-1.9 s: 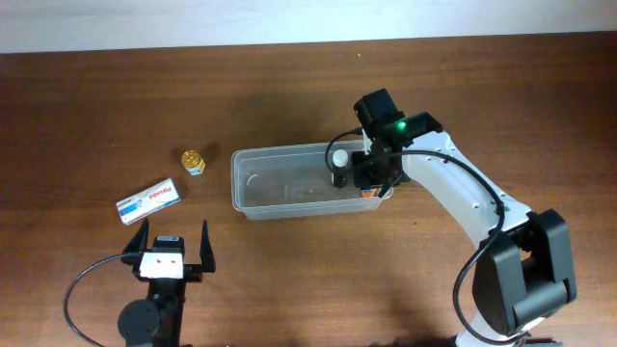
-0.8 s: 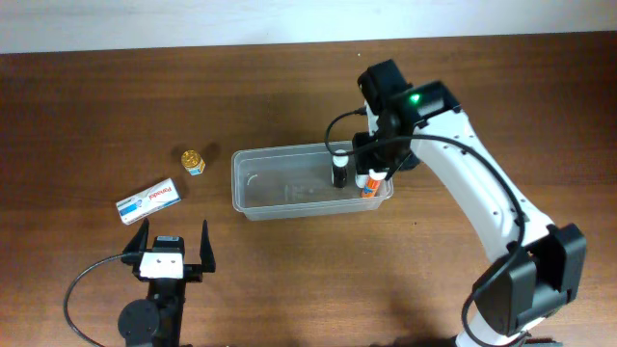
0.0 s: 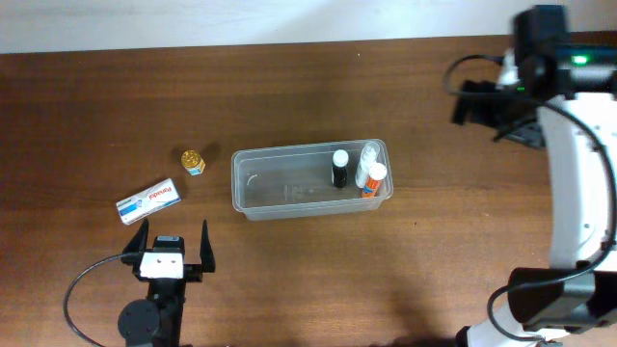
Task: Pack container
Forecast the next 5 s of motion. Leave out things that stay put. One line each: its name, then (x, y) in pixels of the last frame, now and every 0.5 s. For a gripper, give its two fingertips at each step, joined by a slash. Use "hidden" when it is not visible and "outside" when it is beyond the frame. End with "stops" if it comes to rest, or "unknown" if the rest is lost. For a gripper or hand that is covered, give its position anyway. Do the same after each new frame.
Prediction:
robot's left gripper: (148, 221)/(202, 222) (145, 221)/(200, 222) (149, 225)/(203, 225) (125, 189)/(184, 187) (155, 186)/(203, 181) (158, 174)/(204, 167) (152, 156)/(196, 143) (154, 162)/(196, 150) (162, 154)/(207, 147) (164, 169)/(208, 162) (165, 164)/(208, 157)
robot's right gripper: (453, 119)/(504, 135) (485, 126)/(536, 148) stops

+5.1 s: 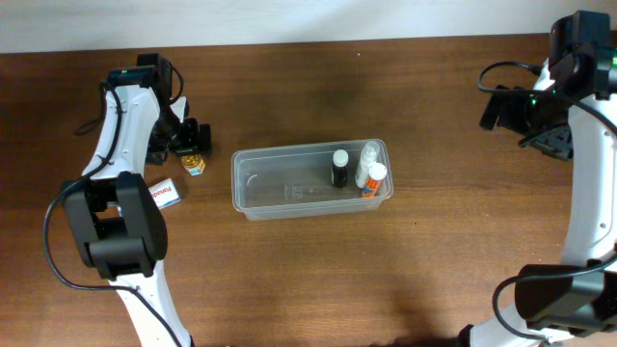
white Panadol box: (148, 200) (148, 200) (148, 200) (148, 201) (146, 205) (149, 212) (153, 218) (154, 220) stops
robot's left gripper: (165, 163)/(208, 157) (143, 191)/(189, 180) (143, 198)/(187, 193) (136, 183)/(178, 184) (132, 198)/(173, 198) (132, 208)/(174, 201) (144, 211)/(184, 197) (145, 211)/(184, 200) (146, 217)/(185, 212) (146, 218)/(186, 214) (134, 207)/(176, 204)

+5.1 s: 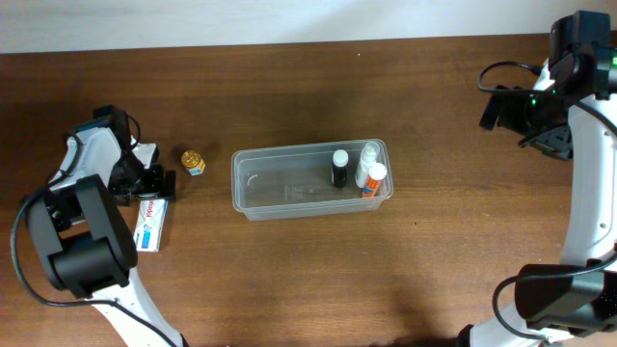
white Panadol box: (150, 223) (150, 223) (152, 223) (154, 225) (176, 185) (205, 133) (276, 131) (289, 140) (296, 146) stops
robot's left gripper: (133, 207)/(175, 203) (135, 215)/(174, 207) (143, 219)/(166, 214) (148, 220)/(168, 214) (133, 164)/(154, 158) (207, 117)/(228, 124) (286, 121)/(299, 138) (281, 119)/(298, 140) (276, 82)/(308, 103) (256, 70)/(291, 85) (261, 104)/(288, 132)

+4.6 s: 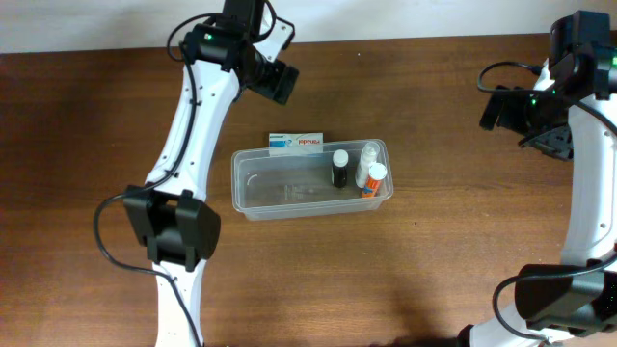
white Panadol box: (296, 146) (296, 146) (296, 146) (296, 146) (297, 143) (297, 134) (294, 121) (291, 107) (278, 96) (279, 150) (292, 183)
robot's left gripper: (255, 70)/(292, 88) (262, 104)/(287, 133) (270, 111)/(285, 144) (277, 119)/(288, 153) (277, 125)/(288, 157) (284, 136)/(288, 145) (281, 137)/(287, 146) (275, 111)/(282, 121) (256, 92)/(267, 101) (258, 159)/(268, 167) (278, 187)/(285, 196)

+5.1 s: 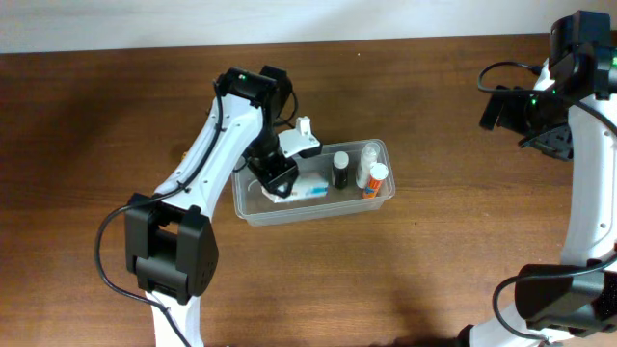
white Panadol box: (295, 188) (285, 204) stops
robot's left gripper: (277, 183)/(287, 196) (272, 177)/(288, 198) (244, 139)/(269, 158) (151, 131)/(187, 128) (167, 151)/(202, 147) (179, 165)/(211, 161) (180, 160)/(212, 159) (183, 161)/(212, 164) (190, 163)/(205, 165) (190, 169)/(205, 171) (188, 168)/(204, 169)

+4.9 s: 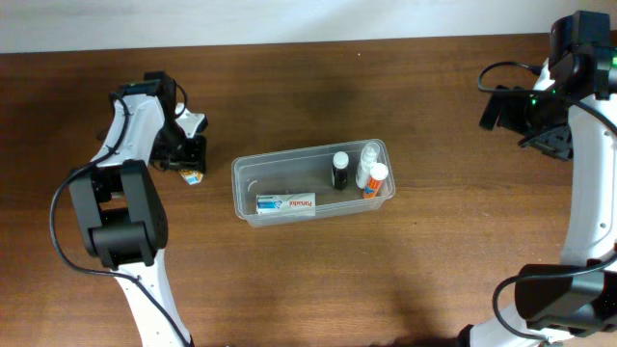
white Panadol box: (285, 204) (285, 204) (285, 204) (285, 204) (285, 204) (285, 204) (284, 200) (282, 194) (281, 188) (280, 184) (280, 182)
small jar with gold lid: (190, 172) (204, 157) (217, 142) (257, 147) (278, 161) (282, 172) (286, 177) (288, 175) (290, 172) (291, 167) (293, 161)
clear plastic container: (313, 182) (313, 182) (313, 182) (313, 182) (313, 182) (313, 182) (312, 178) (311, 174) (310, 171) stops
robot's left gripper: (189, 172)/(204, 173) (186, 147)/(202, 148) (213, 134)/(229, 137) (264, 143)/(279, 150) (277, 151)/(293, 158) (279, 166)/(295, 172) (285, 172)/(299, 180) (287, 171)/(300, 180) (289, 167)/(302, 176) (293, 154)/(306, 163) (293, 150)/(306, 160)

